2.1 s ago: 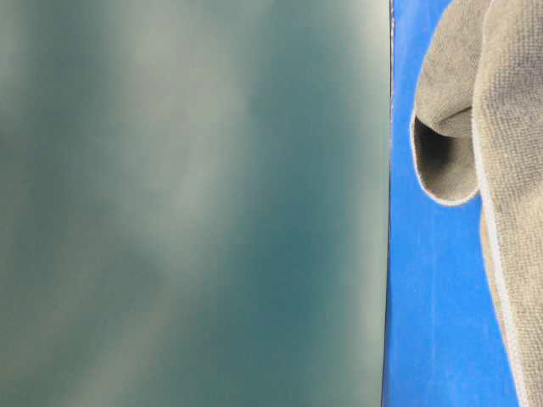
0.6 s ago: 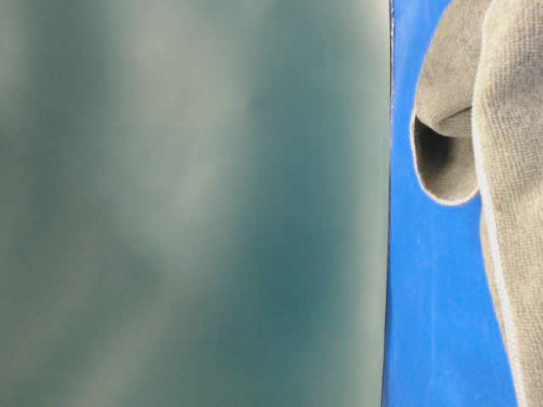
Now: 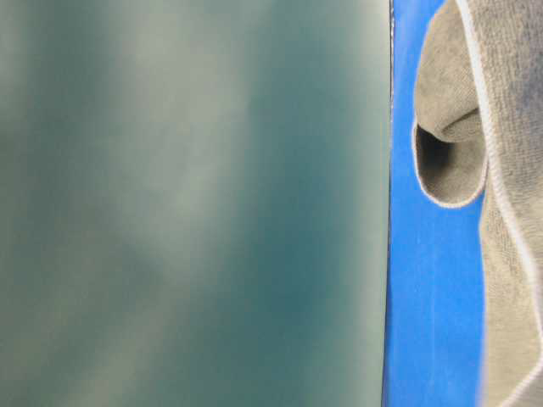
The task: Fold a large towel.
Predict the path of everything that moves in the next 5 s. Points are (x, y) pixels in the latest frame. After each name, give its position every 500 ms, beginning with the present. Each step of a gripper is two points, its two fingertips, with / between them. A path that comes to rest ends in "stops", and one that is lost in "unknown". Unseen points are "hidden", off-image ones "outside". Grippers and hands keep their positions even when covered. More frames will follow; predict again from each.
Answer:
large beige towel: (497, 174) (277, 208) (254, 210) (226, 204) (257, 203) (281, 201) (294, 199) (342, 199) (413, 199) (491, 198) (492, 195)

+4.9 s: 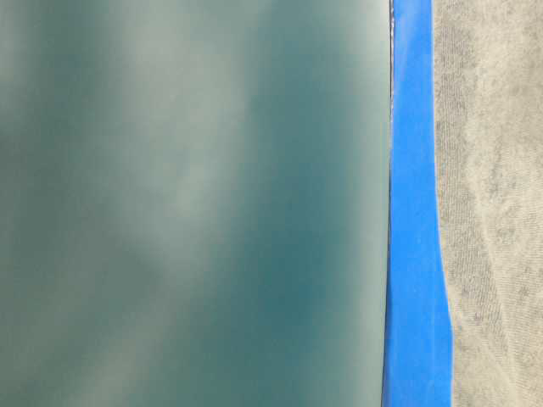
large beige towel: (492, 195) (492, 196) (493, 197) (493, 198) (492, 200) (442, 210) (367, 169) (292, 127) (243, 74) (271, 15) (410, 66)
right gripper: outside outside outside outside outside outside outside outside (147, 120)/(154, 116) (139, 58)/(145, 53) outside

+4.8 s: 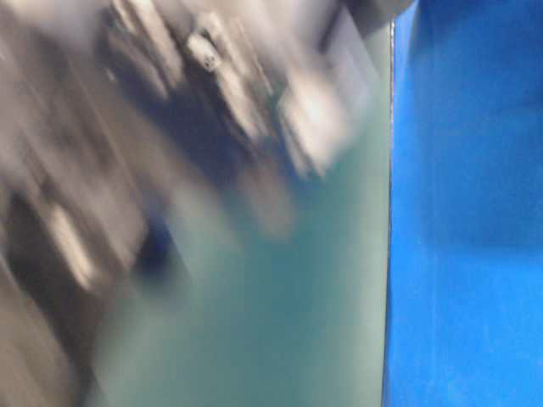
large beige towel: (382, 10) (454, 152) (462, 153) (467, 157) (472, 161) (477, 165) (476, 165) (467, 163) (433, 154) (436, 160) (459, 164)
left gripper: outside outside outside outside outside (337, 258)/(345, 261) (378, 248)/(384, 253) (395, 242)/(399, 247) (332, 258)/(338, 263) (389, 313)/(400, 318) outside
right gripper: outside (302, 200)/(306, 195) (310, 201)/(315, 197) (325, 148)/(331, 143) (341, 95)/(347, 89) (357, 42)/(363, 36) (391, 49)/(396, 43) (398, 58)/(401, 51) (305, 66)/(309, 59) outside outside

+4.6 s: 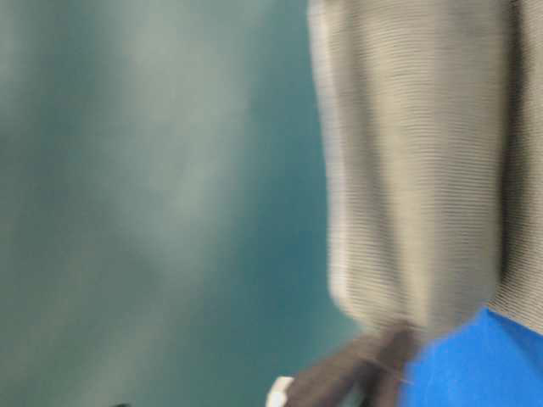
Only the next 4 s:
large beige towel: (437, 161) (466, 165) (495, 168) (506, 170) stops

